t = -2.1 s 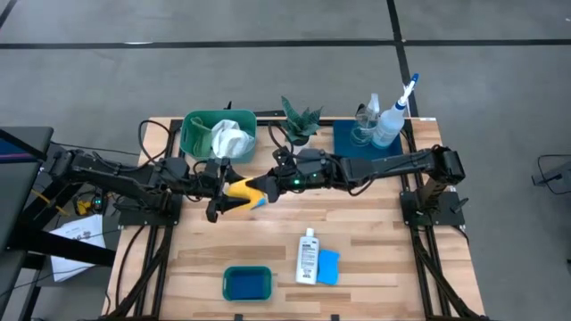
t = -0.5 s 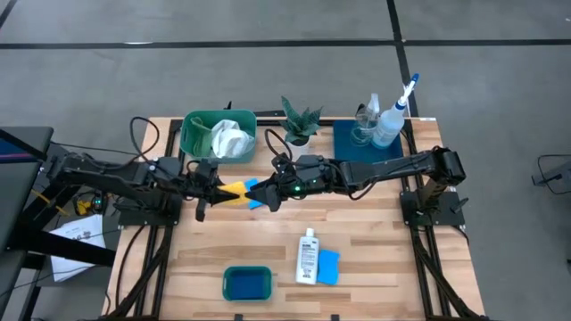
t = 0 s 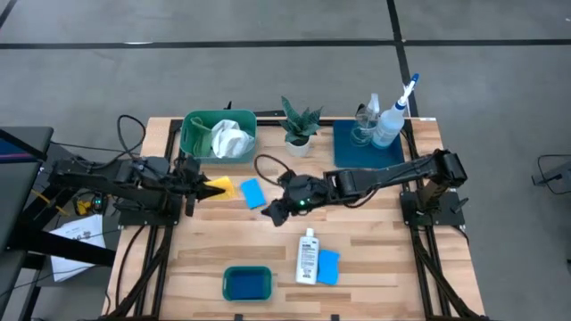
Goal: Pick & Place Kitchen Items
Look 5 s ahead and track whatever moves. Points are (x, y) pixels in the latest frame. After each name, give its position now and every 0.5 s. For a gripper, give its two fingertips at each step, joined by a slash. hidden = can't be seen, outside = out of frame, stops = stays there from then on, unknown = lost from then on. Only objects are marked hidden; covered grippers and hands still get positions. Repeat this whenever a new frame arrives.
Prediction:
yellow cloth: (219, 188) (208, 173) (203, 152) (198, 142) (204, 138) (212, 137) (214, 138) stops
robot's left gripper: (226, 190)/(226, 190) (211, 176)/(211, 176) (205, 151)/(205, 151) (198, 138)/(199, 138) (201, 128)/(201, 129) (207, 130)/(207, 130) (208, 132)/(208, 132) (206, 134)/(207, 134) (206, 137)/(208, 138) (206, 134)/(211, 136) (207, 133)/(215, 138)
robot's right gripper: (262, 212)/(269, 207) (280, 228)/(289, 223) (289, 234)/(299, 228) (289, 232)/(298, 227) (287, 228)/(297, 223) (284, 224)/(294, 219) stops

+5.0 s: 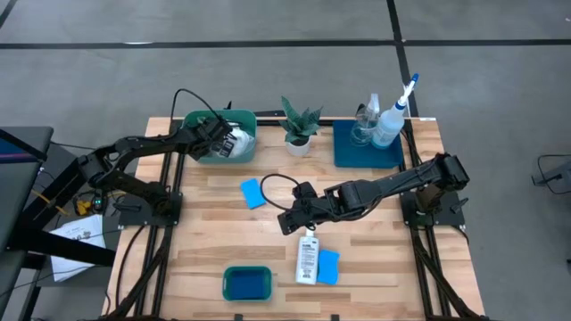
robot's left gripper: (207, 133)/(215, 138) (206, 132)/(217, 137) (201, 120)/(213, 123) (199, 125)/(210, 127) (204, 132)/(214, 135) (208, 134)/(218, 136) (208, 132)/(217, 134) (203, 122)/(213, 124) (204, 124)/(213, 127) (215, 140)/(220, 144) (212, 168)/(216, 167)
robot's right gripper: (282, 220)/(292, 216) (282, 219)/(292, 215) (281, 217)/(290, 213) (280, 216)/(290, 212) (280, 217)/(290, 213) (281, 218)/(290, 213) (280, 216)/(290, 212) (280, 214)/(290, 210) (280, 211)/(289, 207) (280, 205)/(290, 202) (282, 205)/(292, 202)

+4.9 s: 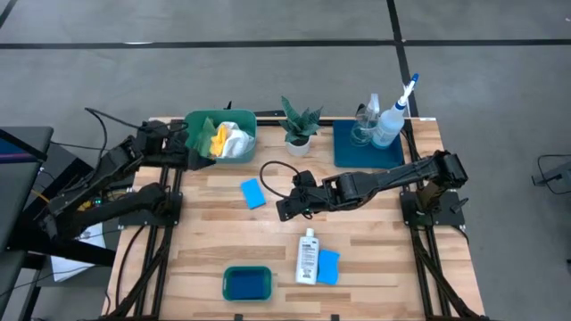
blue sponge: (252, 193) (252, 193) (252, 193) (252, 193) (252, 193) (253, 194) (255, 194) (260, 193) (256, 177) (248, 164) (240, 151)
robot's left gripper: (213, 161)/(217, 161) (210, 183)/(217, 181) (223, 195)/(229, 191) (233, 200)/(240, 195) (242, 200)/(249, 196) (242, 196)/(248, 192) (246, 191)/(246, 191) (254, 188)/(254, 188) (249, 173)/(249, 173) (235, 151)/(235, 151) (237, 150)/(237, 150)
robot's right gripper: (282, 205)/(292, 202) (282, 205)/(292, 202) (282, 205)/(292, 201) (282, 205)/(292, 201) (282, 206)/(292, 201) (283, 208)/(293, 203) (283, 208)/(293, 202) (275, 204)/(285, 200) (255, 187)/(263, 188) (249, 168)/(255, 172) (247, 146)/(248, 155)

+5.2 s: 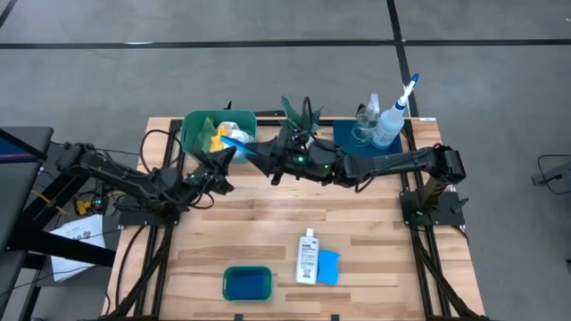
blue sponge: (237, 146) (239, 141) (241, 136) (244, 133) (247, 128) (265, 153) (272, 193) (268, 209) (263, 219) (261, 220) (256, 228)
robot's left gripper: (237, 147)/(237, 147) (234, 137)/(234, 137) (239, 140)/(239, 140) (238, 139)/(238, 139) (219, 124)/(223, 127) (200, 132)/(205, 135) (241, 196)/(240, 198) (251, 215)/(247, 221) (256, 219)/(251, 224) (255, 219)/(255, 219) (251, 232)/(251, 232)
robot's right gripper: (246, 145)/(246, 155) (247, 145)/(246, 155) (249, 136)/(248, 146) (249, 138)/(249, 139) (250, 135)/(250, 136) (269, 165)/(269, 165) (279, 206)/(279, 206) (283, 239)/(283, 239) (273, 232)/(273, 232) (271, 228)/(271, 228) (275, 222)/(279, 217)

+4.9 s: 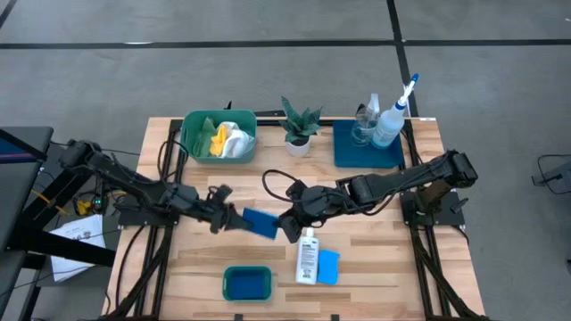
blue sponge: (260, 224) (240, 244) (229, 269) (238, 281) (244, 285) stops
robot's left gripper: (254, 225)/(254, 225) (235, 247)/(235, 247) (223, 273)/(223, 273) (228, 291)/(228, 291) (238, 291)/(238, 291) (244, 288)/(244, 288) (243, 289)/(244, 289) (241, 290)/(243, 290) (238, 292)/(241, 293) (236, 291)/(238, 293) (223, 291)/(224, 295)

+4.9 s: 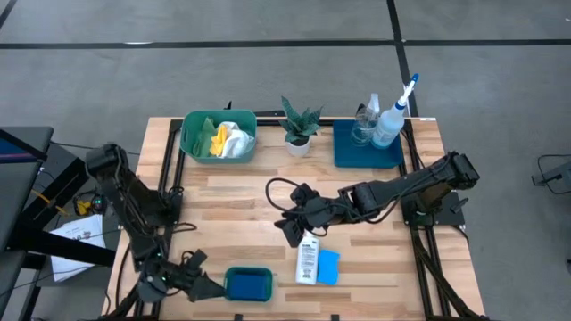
robot's left gripper: (225, 292)/(227, 295) (218, 282)/(215, 288) (219, 245)/(216, 252) (222, 240)/(220, 246) stops
robot's right gripper: (275, 225)/(282, 216) (289, 224)/(298, 218) (314, 236)/(325, 233) (327, 268)/(339, 267) (338, 275)/(348, 275) (331, 275)/(341, 275) (331, 270)/(339, 270) (329, 266)/(337, 267) (327, 273)/(335, 273) (328, 273)/(334, 273) (332, 274)/(332, 274)

